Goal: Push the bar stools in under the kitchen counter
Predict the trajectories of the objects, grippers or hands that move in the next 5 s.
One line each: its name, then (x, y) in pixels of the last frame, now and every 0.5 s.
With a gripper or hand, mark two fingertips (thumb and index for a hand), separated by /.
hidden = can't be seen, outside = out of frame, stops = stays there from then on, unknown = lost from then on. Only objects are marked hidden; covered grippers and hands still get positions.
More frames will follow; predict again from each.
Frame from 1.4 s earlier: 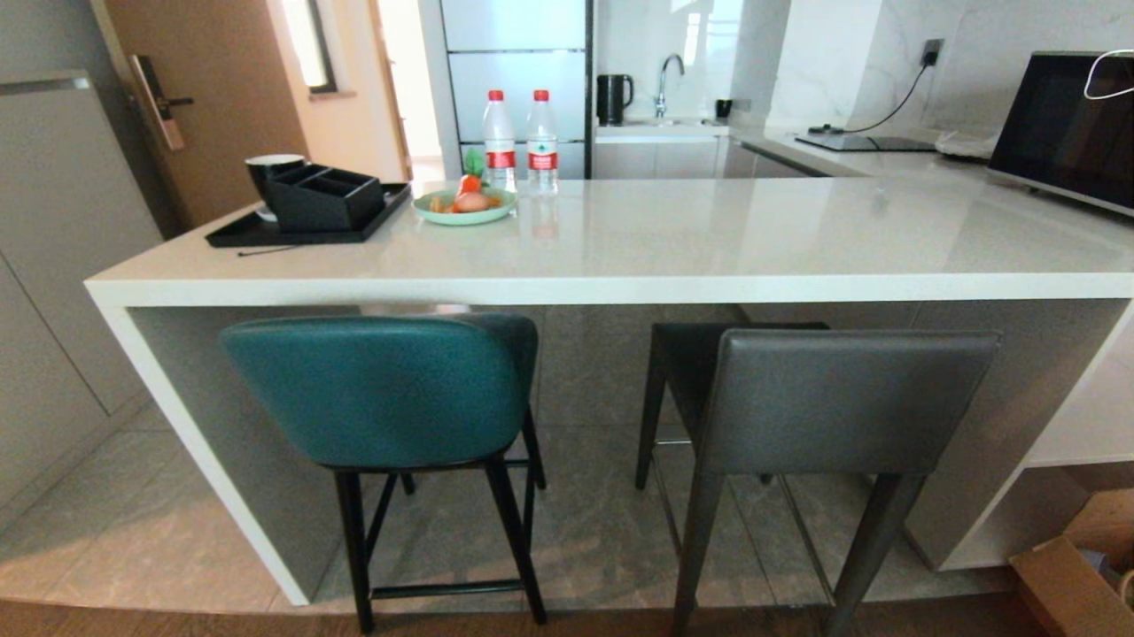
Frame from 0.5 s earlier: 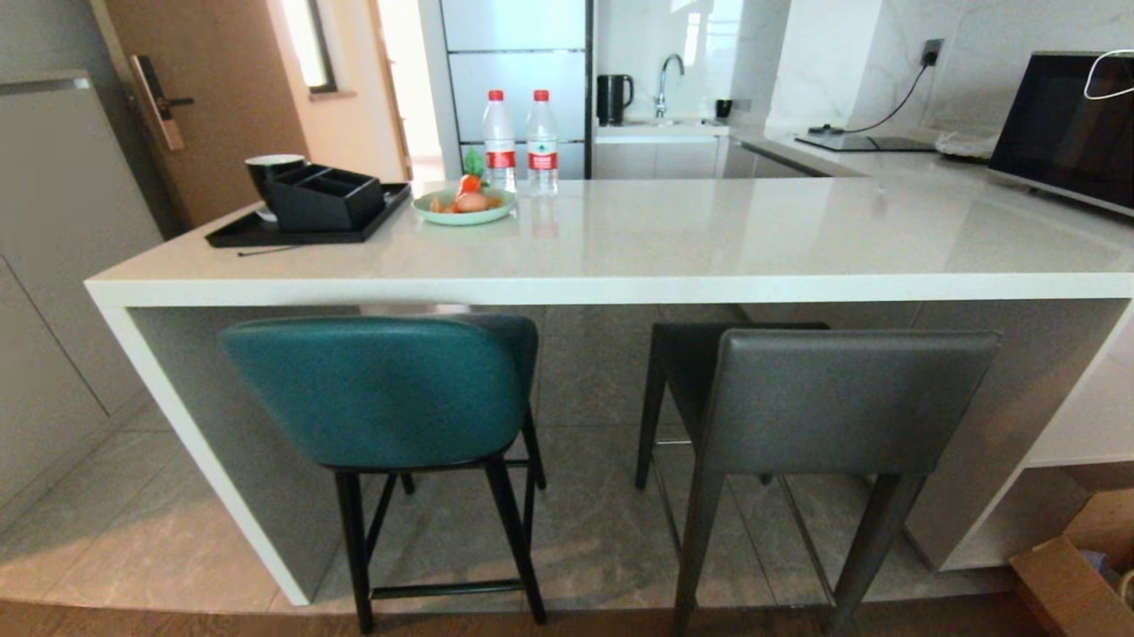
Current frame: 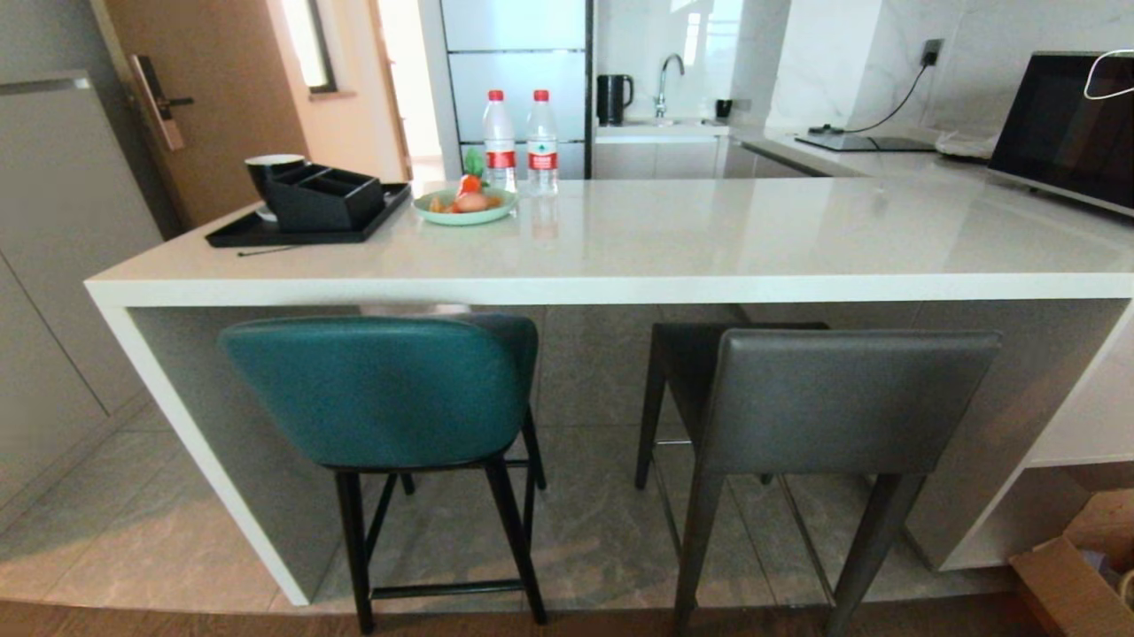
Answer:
teal bar stool: (404, 425) (434, 425) (463, 425) (498, 425) (536, 425) (574, 425) (581, 441) (586, 480) (587, 466) (587, 438) (587, 421)

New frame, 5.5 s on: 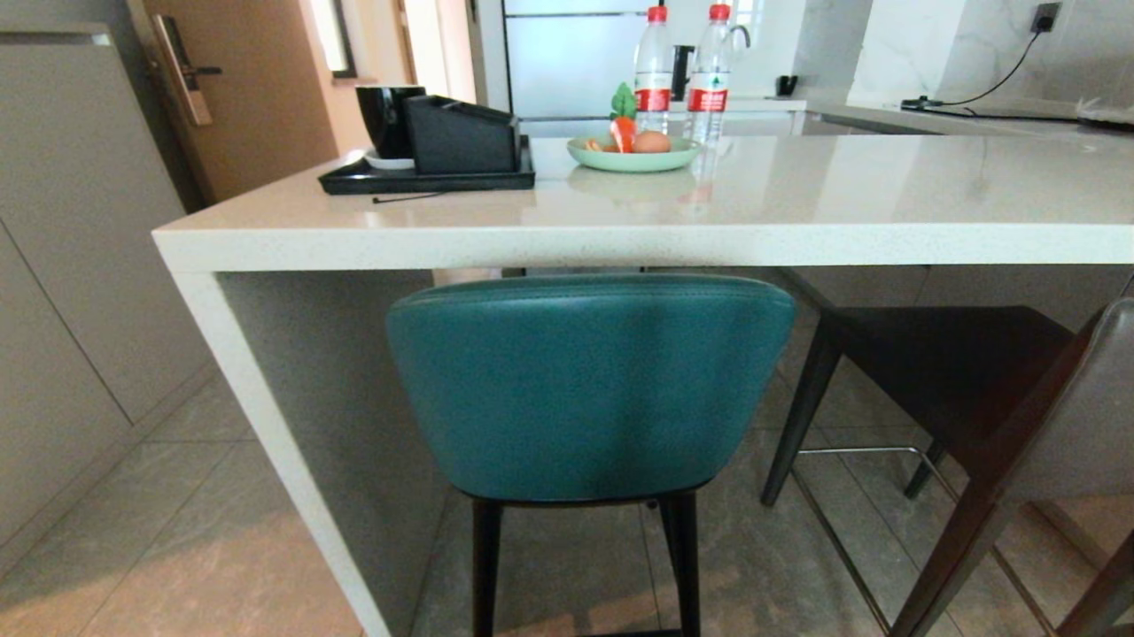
robot's left gripper: outside (48, 465)/(51, 467) (293, 432)/(295, 433) (363, 387)/(366, 387) (394, 351)/(396, 351) (403, 344)/(405, 344) (408, 349)/(411, 349) (424, 353)/(426, 353) (455, 372)/(457, 373) (426, 372)/(428, 372) (393, 351)/(394, 351)
robot's right gripper: outside outside (1052, 477)/(1055, 476) (939, 418)/(942, 418) (879, 380)/(881, 380) (808, 363)/(810, 363) (770, 357)/(772, 357) (749, 347)/(752, 347) (727, 348)/(729, 347) (753, 363)/(755, 362) (796, 345)/(799, 345)

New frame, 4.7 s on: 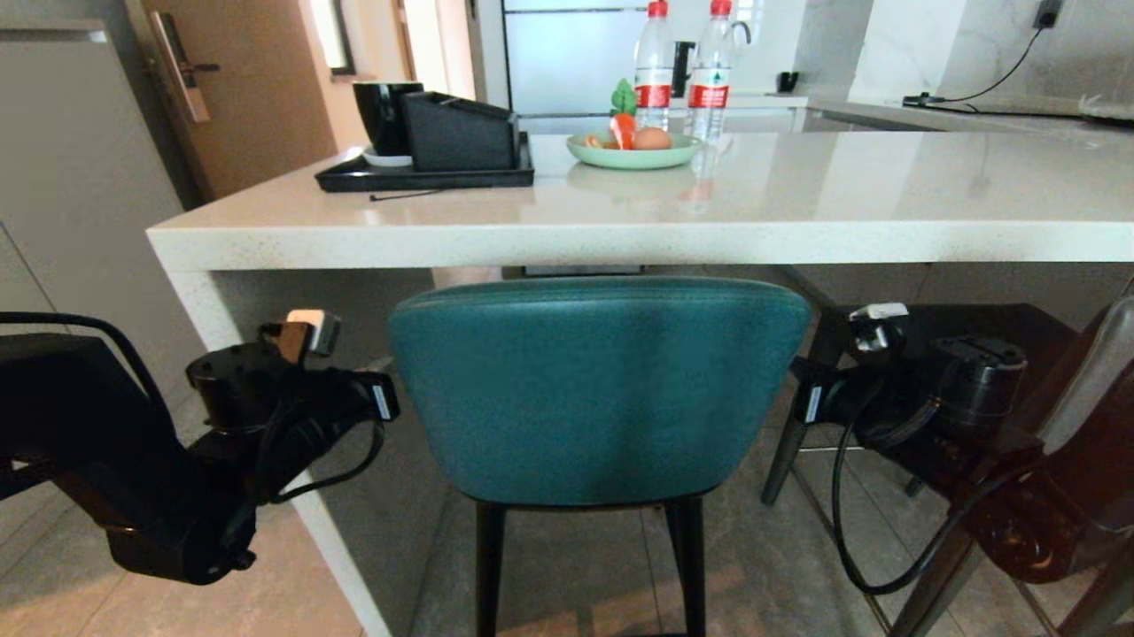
teal bar stool: (594, 423) (594, 423) (594, 423) (591, 424) (591, 427) (590, 428) (590, 423) (595, 417) (595, 415) (587, 429) (581, 449)
robot's left gripper: (400, 352)/(402, 352) (394, 342)/(396, 343) (401, 326)/(403, 326) (430, 320)/(432, 320) (436, 336)/(438, 337) (435, 348)/(437, 349) (436, 349)/(438, 349) (441, 334)/(444, 335) (450, 332)/(453, 332) (446, 330)/(448, 331) (437, 337)/(440, 337)
robot's right gripper: (787, 352)/(790, 352) (788, 332)/(791, 332) (762, 323)/(764, 322) (759, 310)/(761, 309) (753, 316)/(755, 316) (751, 318)/(754, 318) (753, 317)/(755, 316) (758, 317)/(760, 317) (753, 314)/(756, 314) (725, 332)/(727, 331) (737, 332)/(740, 331)

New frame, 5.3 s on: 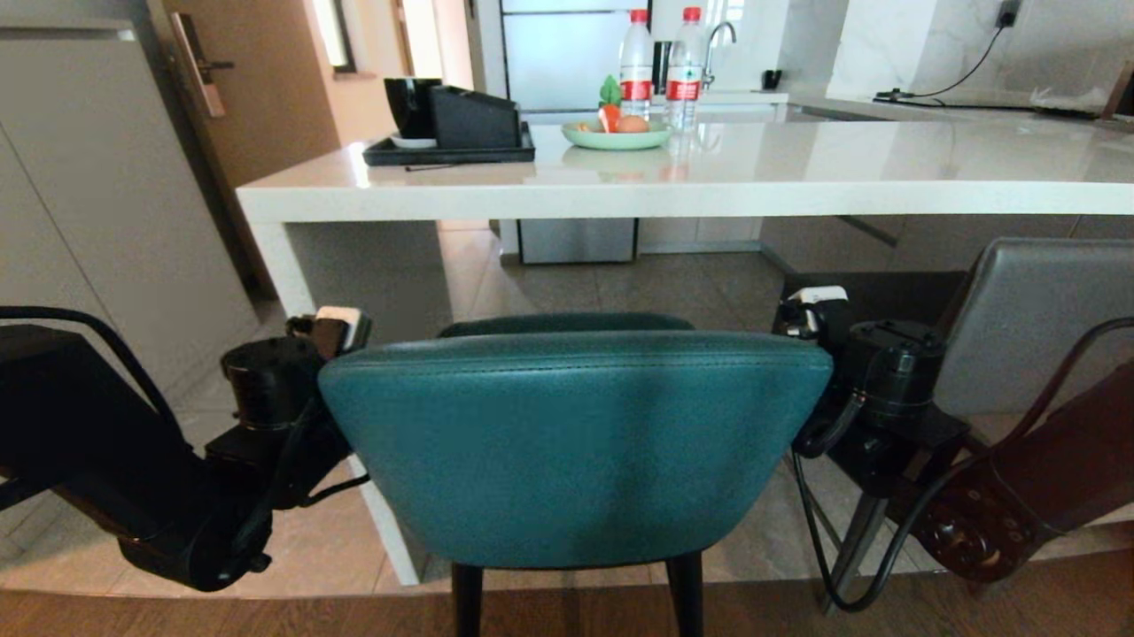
teal bar stool: (576, 465) (564, 487) (563, 494) (563, 487) (566, 473) (572, 471) (573, 481) (563, 497) (555, 512) (557, 521) (560, 530)
robot's left gripper: (421, 353)/(424, 353) (409, 346)/(411, 346) (409, 352)/(411, 352) (406, 358)/(408, 358) (410, 364)/(412, 365) (416, 354)/(419, 354) (425, 346)/(427, 346) (416, 371)/(418, 371) (399, 412)/(402, 412) stops
robot's right gripper: (737, 335)/(739, 335) (731, 359)/(734, 358) (735, 364)/(738, 363) (743, 366)/(746, 365) (743, 371)/(746, 371) (741, 369)/(744, 369) (751, 378)/(754, 378) (742, 390)/(745, 389) (737, 383)/(740, 383) (752, 411)/(754, 410) (748, 417)/(751, 416)

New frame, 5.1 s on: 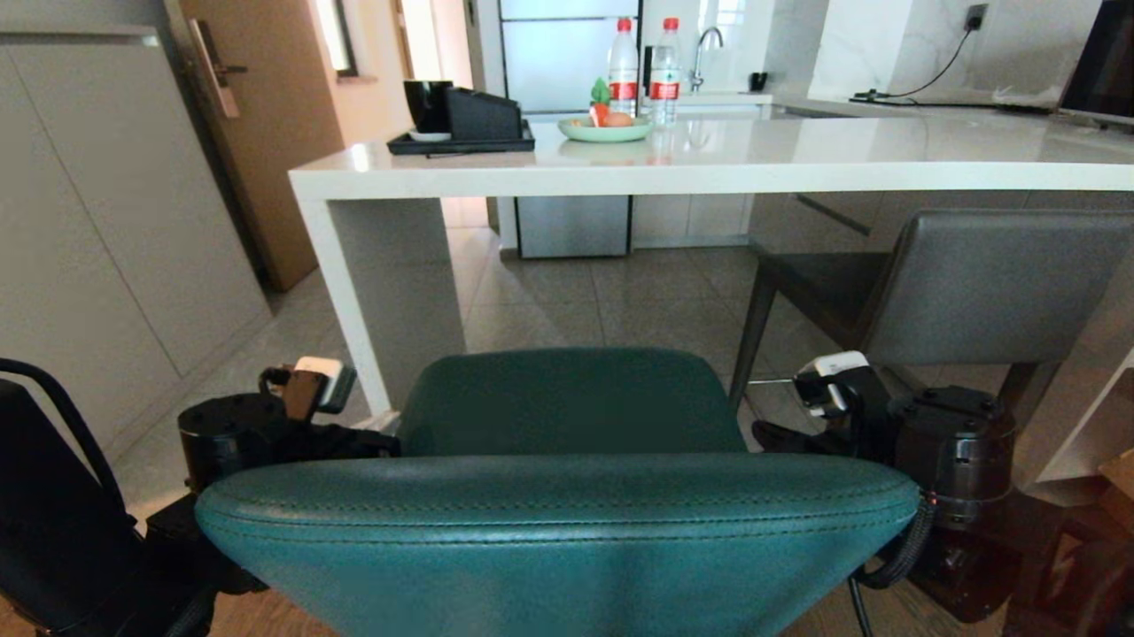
robot's left gripper: (400, 408)/(402, 409) (398, 416)/(400, 416) (389, 405)/(391, 405) (351, 375)/(353, 374) (215, 403)/(218, 403) (90, 437)/(93, 437) outside outside outside stops
robot's right gripper: (747, 416)/(750, 415) (744, 415)/(747, 415) (750, 418)/(753, 417) (814, 380)/(817, 380) (930, 390)/(933, 390) (1117, 444)/(1121, 444) outside outside outside outside outside

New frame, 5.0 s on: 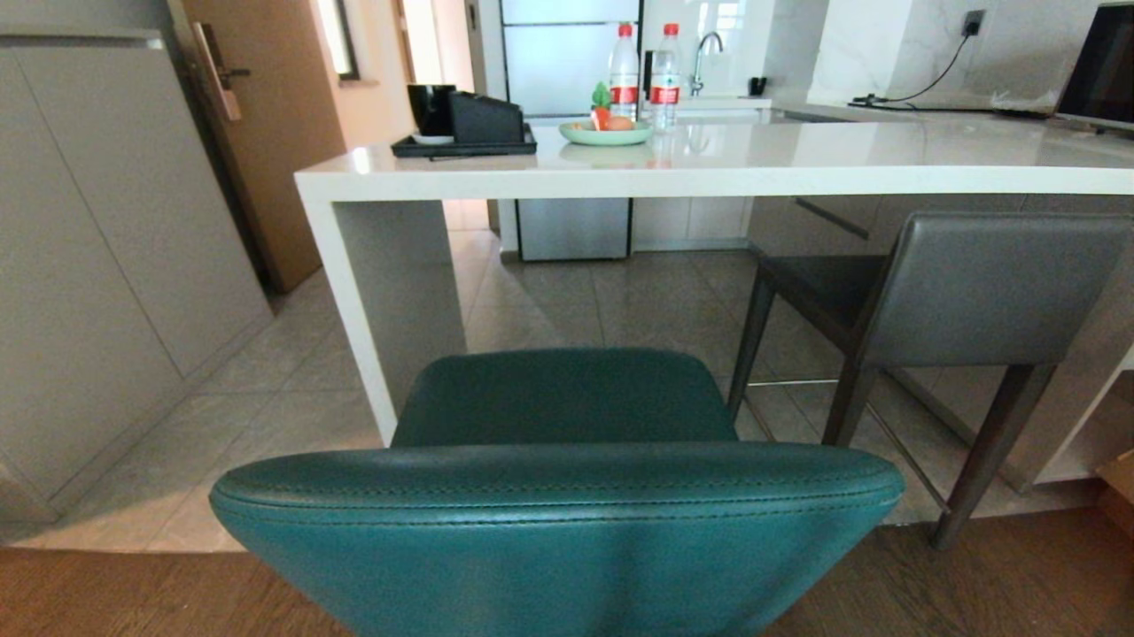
teal bar stool: (558, 526) (558, 526) (558, 526) (558, 526) (558, 526) (558, 526) (558, 526) (559, 510) (562, 474) (547, 460) (494, 460)
hand on the left: outside outside outside outside outside (389, 41)/(389, 50) (360, 58)/(367, 66) (305, 54)/(314, 64) (194, 31)/(202, 44) (76, 14)/(82, 30) outside
hand on the right: outside outside outside outside outside (397, 34)/(393, 43) (369, 45)/(364, 56) (323, 44)/(317, 57) (223, 27)/(215, 44) (108, 21)/(99, 41) outside

